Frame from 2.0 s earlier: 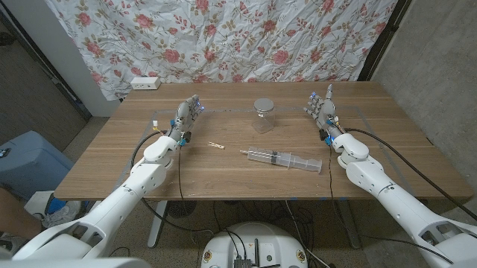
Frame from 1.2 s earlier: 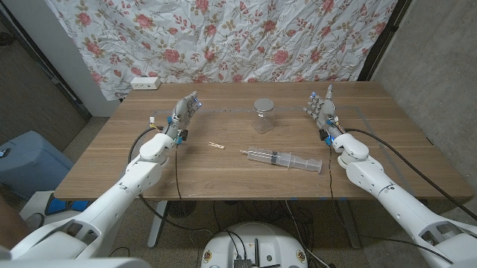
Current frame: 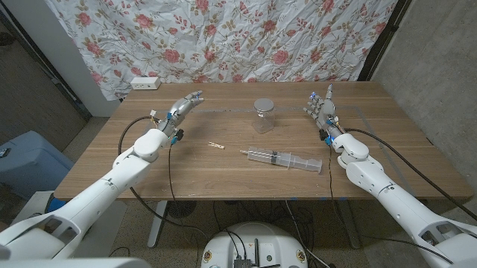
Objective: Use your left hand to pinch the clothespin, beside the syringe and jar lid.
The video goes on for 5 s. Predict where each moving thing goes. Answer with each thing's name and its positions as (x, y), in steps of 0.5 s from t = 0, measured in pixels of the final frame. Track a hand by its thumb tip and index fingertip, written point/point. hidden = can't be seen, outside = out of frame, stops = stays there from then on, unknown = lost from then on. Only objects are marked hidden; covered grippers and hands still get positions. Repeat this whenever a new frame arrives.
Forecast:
left robot hand: (203, 99)/(201, 92) (203, 104)/(203, 93) (202, 109)/(203, 95) (202, 119)/(207, 105) (204, 127)/(210, 112) (205, 135)/(213, 119) (204, 138)/(214, 122) (203, 144)/(213, 126) (201, 147)/(212, 128) (200, 148)/(212, 130) (204, 149)/(212, 133)

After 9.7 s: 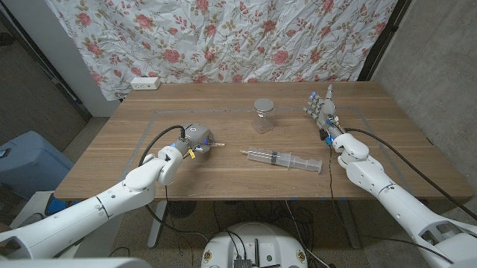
wooden clothespin: (216, 144) (215, 146) (215, 147) (215, 146) (215, 144) (213, 142) (211, 138) (212, 137) (215, 135) (218, 134) (220, 133)
left robot hand: (209, 147)/(212, 141) (209, 147)/(212, 141) (208, 147)/(212, 141) (208, 146)/(212, 141) (207, 144)/(212, 140) (206, 142)/(210, 138) (203, 139)/(208, 135) (204, 138)/(209, 133) (206, 137)/(211, 132) (209, 136)/(214, 131) (211, 136)/(215, 131)

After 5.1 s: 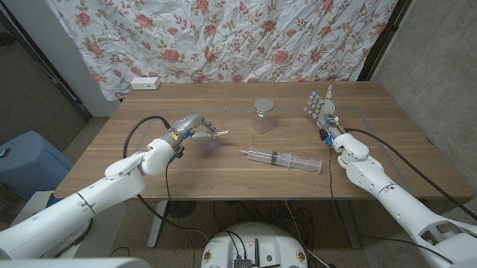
wooden clothespin: (220, 133) (220, 133) (221, 132) (221, 133) (221, 134) (220, 134) (220, 135) (218, 137) (219, 136) (215, 140) (214, 141)

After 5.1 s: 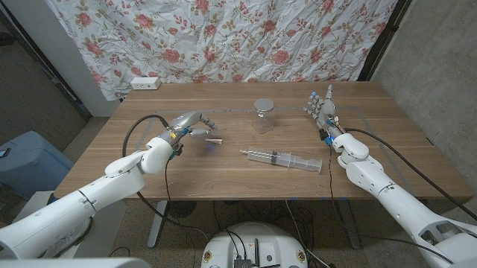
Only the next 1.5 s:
left robot hand: (210, 132)/(215, 128) (208, 131)/(215, 123) (206, 129)/(216, 118) (205, 129)/(216, 115)

